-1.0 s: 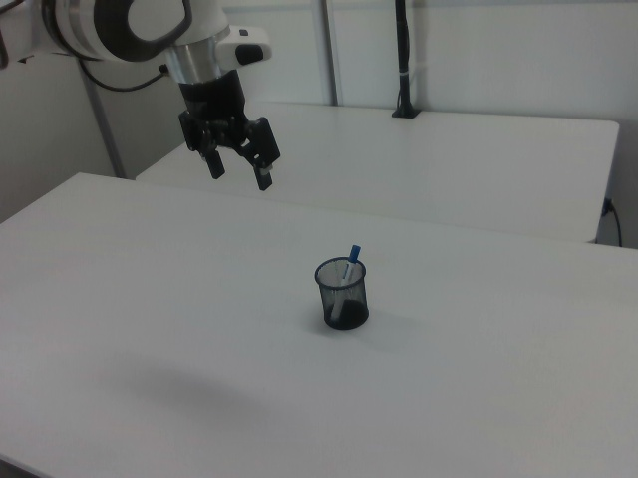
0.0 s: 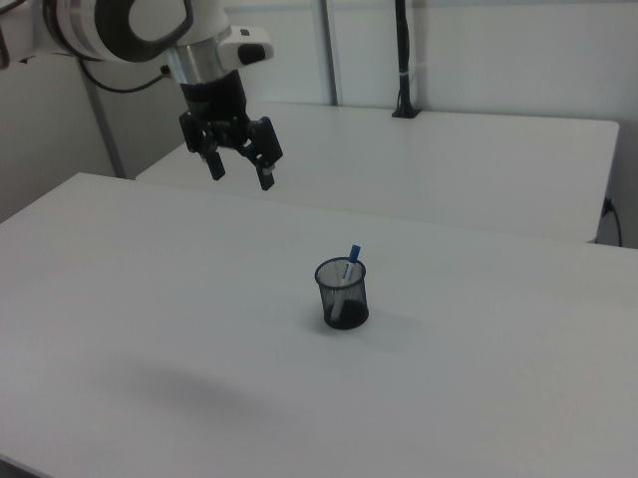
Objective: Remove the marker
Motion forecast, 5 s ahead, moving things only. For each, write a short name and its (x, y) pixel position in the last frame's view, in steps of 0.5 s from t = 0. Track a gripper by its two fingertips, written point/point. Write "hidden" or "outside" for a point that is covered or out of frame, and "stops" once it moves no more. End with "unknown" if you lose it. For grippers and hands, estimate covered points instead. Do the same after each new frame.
blue and white marker: (345, 283) (345, 283) (345, 283) (345, 282) (350, 271) (339, 268) (290, 284) (242, 301) (239, 331) (241, 341) (242, 342)
gripper: (267, 186)/(223, 177) (318, 203)/(268, 201) (354, 231)/(310, 227) (376, 251)/(338, 247) (363, 254)/(355, 253) (362, 216)/(355, 214) (300, 194)/(292, 191) (265, 266)/(257, 263) (262, 303)/(255, 300) (267, 312)/(244, 304) (268, 267)/(230, 253)

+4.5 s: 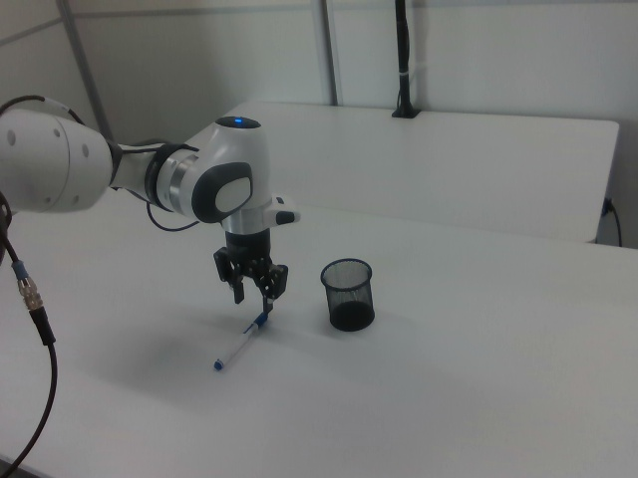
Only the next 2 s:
gripper: (268, 312)/(243, 303) (266, 262)/(227, 248) (241, 200)/(201, 183) (249, 200)/(209, 189) (261, 197)/(218, 188)

